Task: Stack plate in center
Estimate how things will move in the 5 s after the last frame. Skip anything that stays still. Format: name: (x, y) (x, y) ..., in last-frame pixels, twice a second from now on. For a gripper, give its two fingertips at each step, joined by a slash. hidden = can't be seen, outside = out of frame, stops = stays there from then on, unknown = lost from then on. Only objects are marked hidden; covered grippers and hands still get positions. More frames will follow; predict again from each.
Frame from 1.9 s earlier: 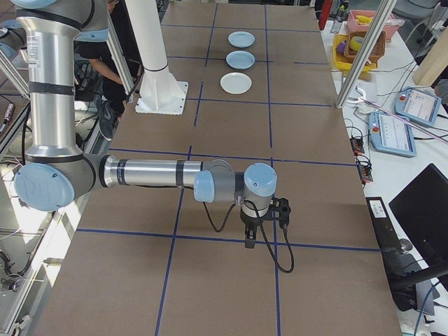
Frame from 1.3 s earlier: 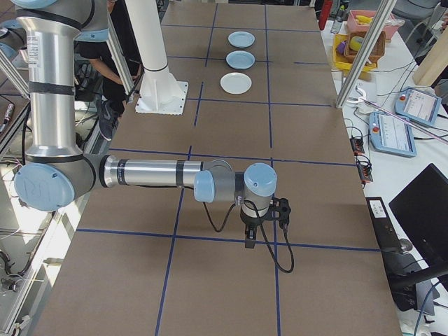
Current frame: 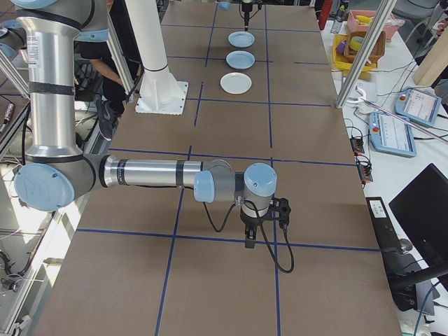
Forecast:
light blue plate: (241, 39) (241, 39) (241, 39) (241, 40) (243, 36) (244, 31) (249, 28) (251, 28) (245, 40) (240, 51) (240, 54)
left gripper: (246, 31)/(246, 28) (244, 33)/(244, 30) (242, 36)/(242, 33) (242, 36)/(242, 34) (243, 31)/(243, 29) (245, 25)/(245, 23) (248, 20)/(248, 19) (250, 21)/(250, 19) (243, 33)/(243, 32) (238, 44)/(238, 43) (240, 46)/(240, 44)

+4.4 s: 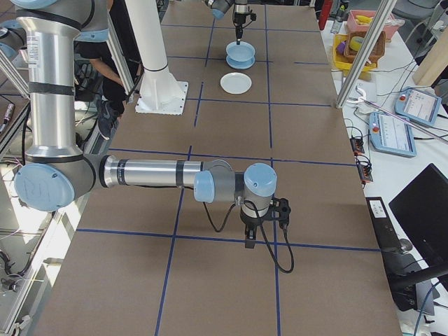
white plate: (236, 83) (236, 83) (236, 83) (236, 83) (236, 83) (236, 83) (236, 83) (236, 83) (235, 81) (236, 72) (237, 66)
left gripper: (238, 44)/(238, 43) (240, 46)/(240, 44) (241, 48)/(241, 45) (241, 52)/(241, 49) (238, 63)/(238, 59) (235, 74)/(236, 69) (233, 77)/(233, 73) (233, 76)/(233, 74) (233, 73)/(233, 72) (234, 64)/(234, 62) (236, 56)/(236, 54)

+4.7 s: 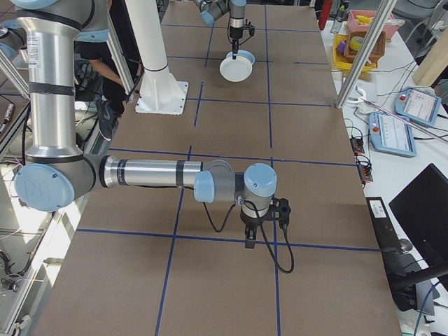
white plate: (236, 69) (238, 64) (241, 59) (243, 54) (241, 57) stops
left gripper: (234, 60)/(234, 58) (237, 53)/(237, 51) (240, 47)/(240, 44) (243, 40)/(243, 37) (246, 37)/(246, 33) (251, 26)/(251, 23) (259, 8)/(259, 6) outside outside outside outside

